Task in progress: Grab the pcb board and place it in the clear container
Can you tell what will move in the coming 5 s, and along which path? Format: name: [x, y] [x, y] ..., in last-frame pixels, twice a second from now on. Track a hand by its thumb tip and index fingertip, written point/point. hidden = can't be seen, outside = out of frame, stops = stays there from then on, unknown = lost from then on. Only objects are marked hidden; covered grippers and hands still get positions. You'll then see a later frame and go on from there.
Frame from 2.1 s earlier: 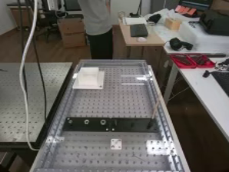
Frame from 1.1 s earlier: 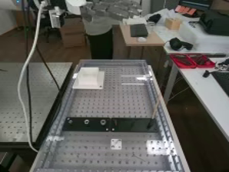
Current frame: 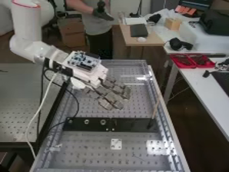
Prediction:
five-fingered robot hand: [106, 90]/[126, 94] [100, 109]/[119, 113] [104, 113]/[120, 114] [109, 114]/[121, 113] [112, 116]/[121, 114] [113, 117]/[121, 115] [114, 119]/[121, 117] [115, 120]/[122, 118] [114, 122]/[121, 120] stops
human hand in dark glove on the left: [109, 15]/[114, 19] [109, 21]/[113, 26] [110, 22]/[114, 27] [111, 23]/[116, 27] [112, 24]/[117, 28] [113, 25]/[118, 29] [113, 25]/[118, 29] [114, 26]/[119, 29] stops

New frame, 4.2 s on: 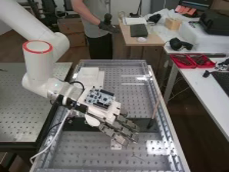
five-fingered robot hand: [114, 122]/[120, 121] [114, 123]/[120, 121] [115, 123]/[120, 122] [115, 123]/[121, 122] [115, 123]/[121, 122] [118, 114]/[125, 113] [123, 100]/[130, 99] [128, 86]/[135, 85] [132, 72]/[140, 71] [130, 70]/[142, 68] [129, 68]/[145, 65]
human hand in dark glove on the left: [114, 27]/[118, 30] [114, 27]/[119, 30] [115, 27]/[119, 31] [115, 27]/[120, 31] [116, 27]/[120, 31] [116, 20]/[121, 22] [117, 16]/[122, 17] [119, 17]/[124, 18] [121, 18]/[125, 19] [119, 13]/[125, 14] [118, 8]/[124, 9]

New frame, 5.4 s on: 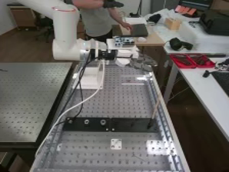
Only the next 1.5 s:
five-fingered robot hand: [127, 66]/[147, 63] [121, 39]/[142, 36] [106, 27]/[130, 24] [109, 26]/[132, 24]
bare human hand on the right: [128, 29]/[132, 30] [132, 30]/[138, 30] [130, 29]/[136, 30] outside

